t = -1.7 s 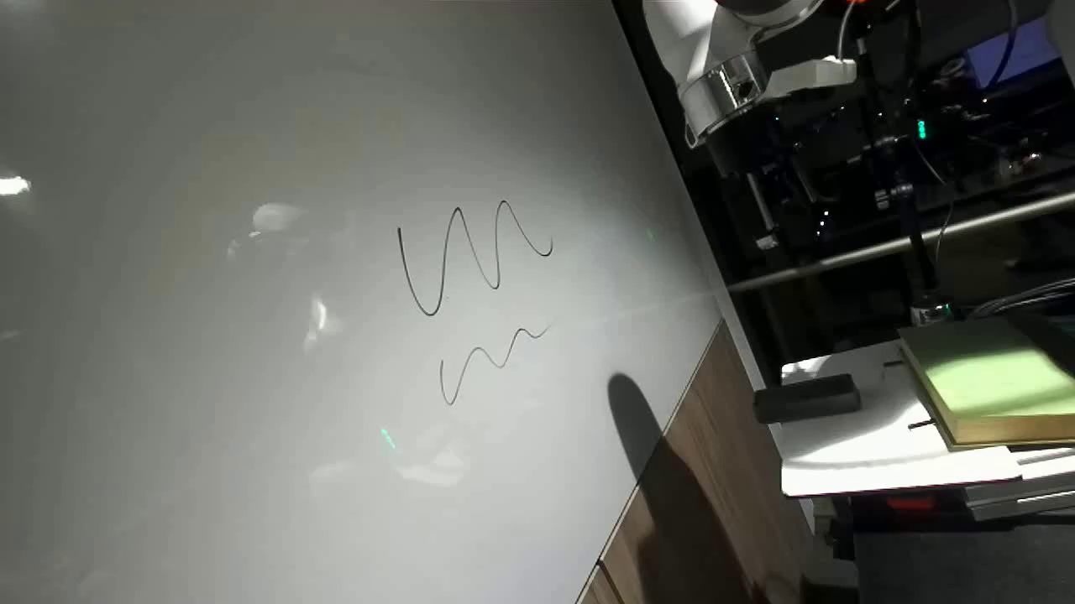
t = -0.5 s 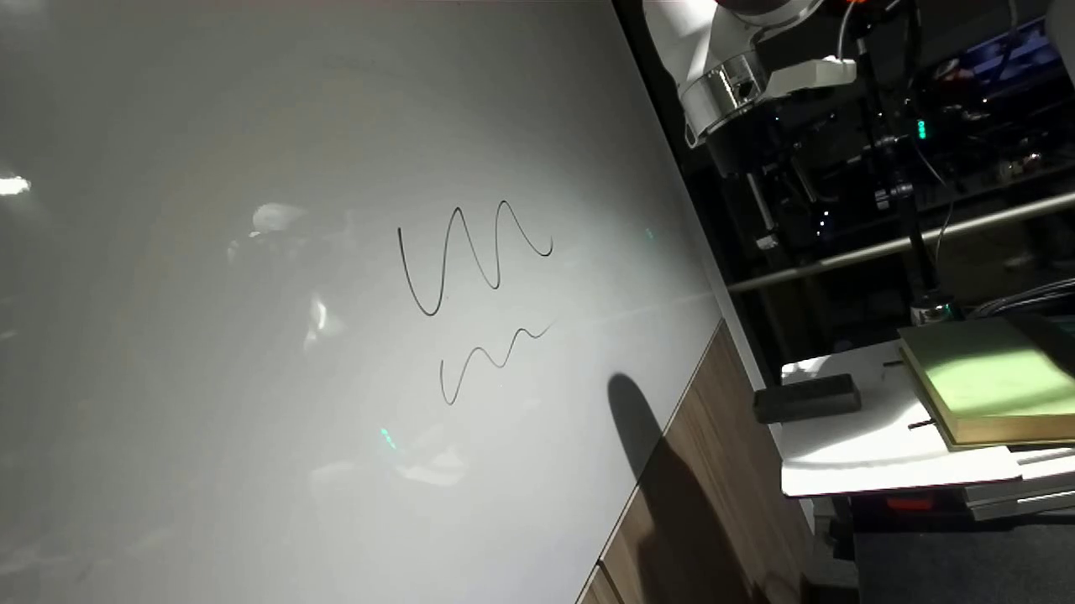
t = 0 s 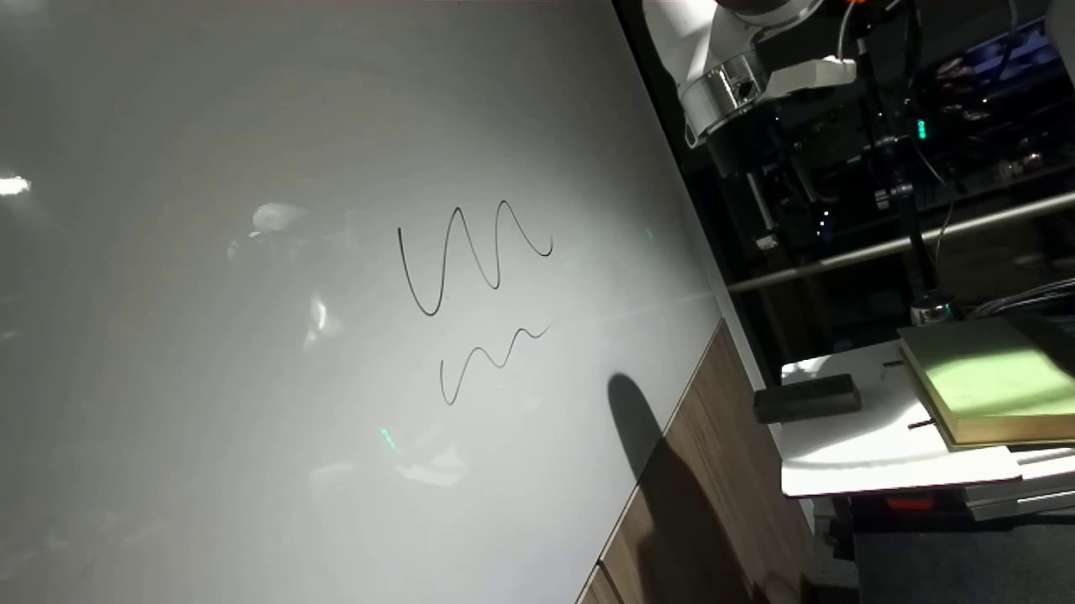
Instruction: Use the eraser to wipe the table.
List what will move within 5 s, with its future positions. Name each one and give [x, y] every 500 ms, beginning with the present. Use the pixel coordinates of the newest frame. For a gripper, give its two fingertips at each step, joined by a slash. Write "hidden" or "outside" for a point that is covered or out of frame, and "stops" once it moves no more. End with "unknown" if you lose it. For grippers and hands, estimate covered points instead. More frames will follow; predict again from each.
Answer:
gripper: [809, 243]/[785, 264] [809, 243]/[785, 264] [809, 243]/[785, 264] [806, 244]/[783, 265] [755, 254]/[744, 280] [741, 289]/[732, 317] [768, 340]/[763, 373] [786, 360]/[791, 398] [791, 370]/[796, 410] stops

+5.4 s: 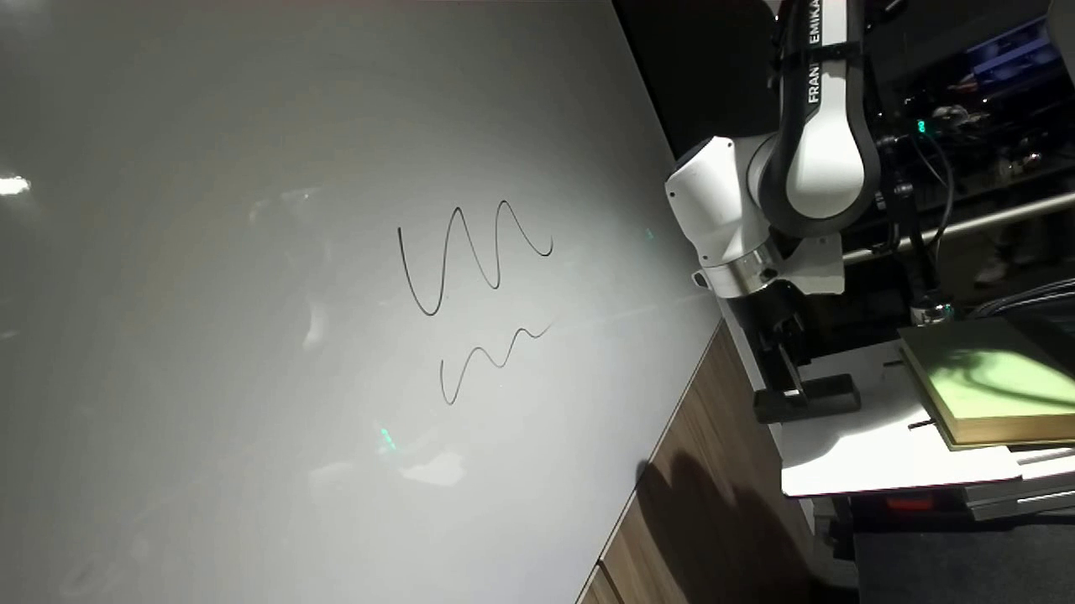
black whiteboard eraser: [806, 399] [806, 399] [806, 399] [805, 399] [793, 398] [705, 345] [584, 279] [470, 232] [415, 237] [404, 248] [397, 271]
gripper: [802, 366]/[802, 405] [812, 373]/[813, 412] [812, 375]/[814, 414] [813, 384]/[815, 413] [800, 386]/[802, 409] [724, 338]/[723, 361] [600, 271]/[589, 291] [489, 223]/[469, 243] [438, 232]/[414, 252] [428, 240]/[403, 259] [418, 270]/[391, 290]

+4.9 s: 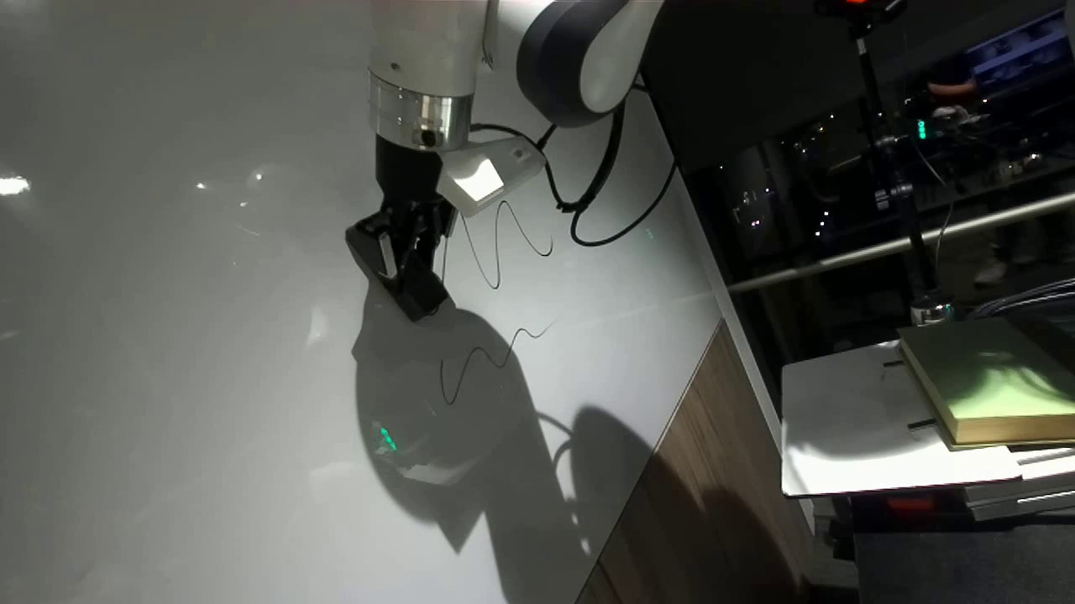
black whiteboard eraser: [398, 268] [396, 282] [433, 262] [509, 204] [554, 177] [562, 220] [556, 224] [527, 235] [489, 253] [453, 272] [423, 302]
gripper: [420, 266]/[393, 285] [416, 280]/[389, 300] [453, 261]/[430, 280] [525, 204]/[506, 219] [568, 175]/[550, 188] [577, 224]/[559, 236] [573, 226]/[555, 238] [545, 237]/[525, 250] [497, 245]/[474, 260] [470, 271]/[446, 287] [437, 307]/[410, 325]

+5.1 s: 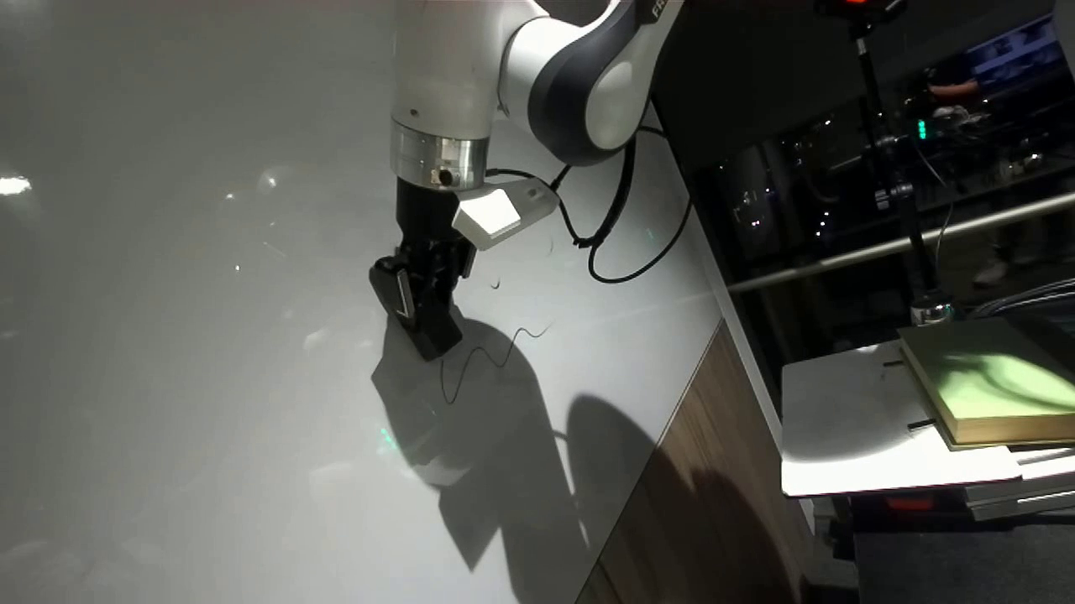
black whiteboard eraser: [415, 310] [447, 285] [517, 237] [558, 217] [544, 229] [530, 229] [516, 216] [503, 202] [512, 210] [541, 236] [552, 270]
gripper: [438, 307]/[411, 325] [466, 283]/[444, 300] [534, 235]/[517, 250] [572, 218]/[556, 231] [565, 226]/[547, 238] [526, 242]/[506, 255] [469, 226]/[446, 240] [485, 209]/[464, 223] [545, 191]/[528, 205] [566, 214]/[549, 228] [575, 279]/[560, 296]

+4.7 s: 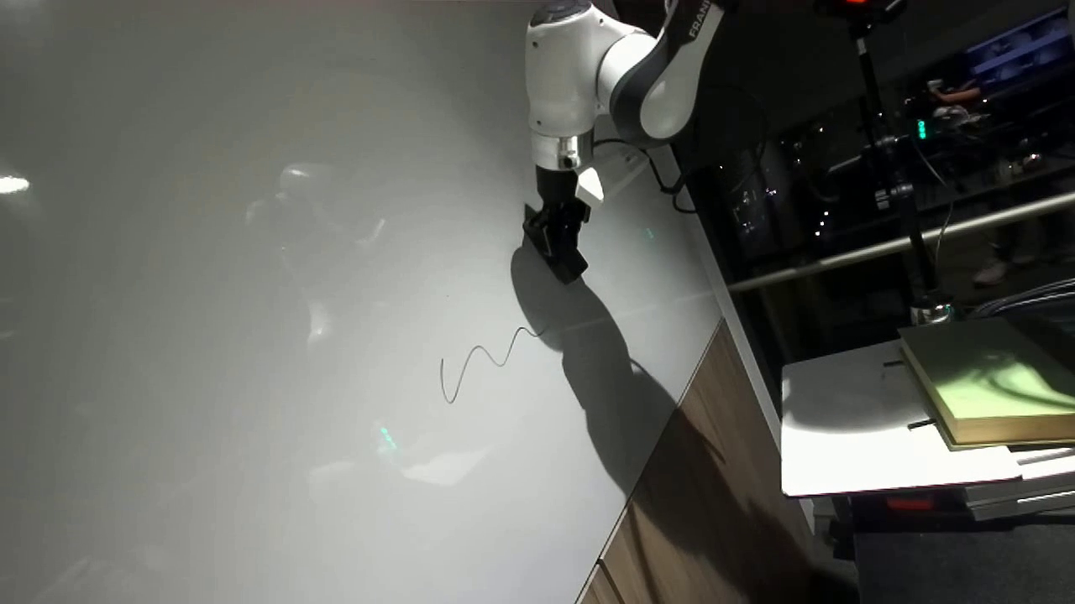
black whiteboard eraser: [554, 248] [549, 289] [544, 329] [508, 354] [471, 379] [447, 398] [456, 388] [497, 351] [554, 306] [591, 297] [643, 308]
gripper: [568, 246]/[552, 261] [576, 296]/[560, 313] [559, 325]/[544, 344] [527, 351]/[511, 374] [488, 368]/[470, 396] [461, 387]/[443, 420] [467, 382]/[449, 414] [509, 341]/[493, 367] [566, 300]/[552, 321] [605, 278]/[592, 296] [656, 326]/[644, 350]

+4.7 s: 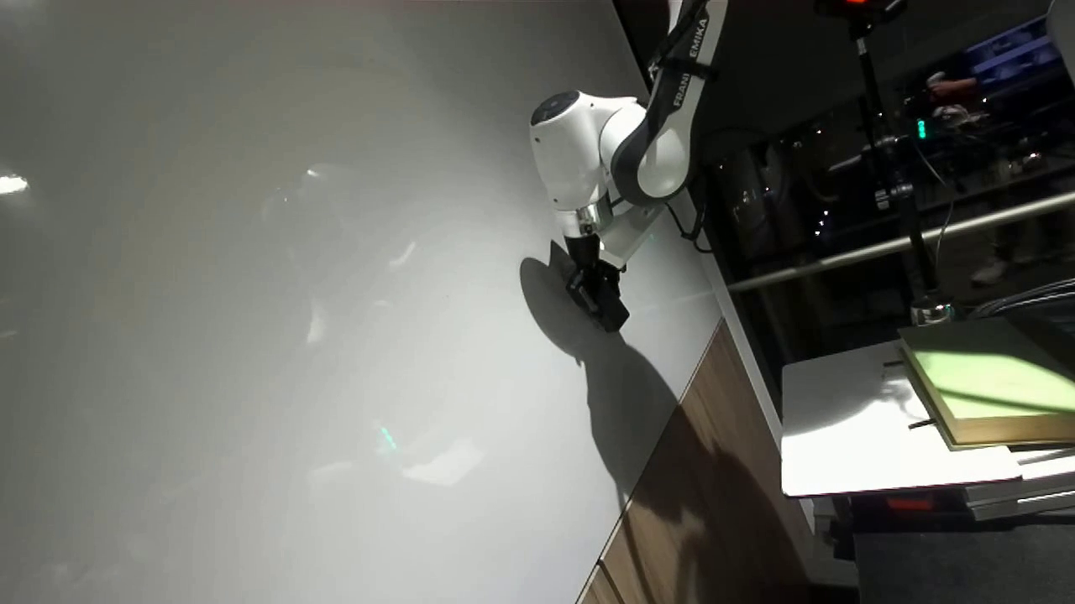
black whiteboard eraser: [601, 299] [663, 313] [724, 339] [770, 372] [790, 386] [795, 392] stops
gripper: [612, 296]/[597, 314] [678, 315]/[667, 340] [740, 327]/[733, 352] [791, 366]/[789, 391] [802, 369]/[802, 393] [801, 373]/[802, 396] [796, 369]/[798, 403] [803, 382]/[804, 397] [799, 381]/[800, 392] [763, 340]/[764, 356] [681, 273]/[675, 300]

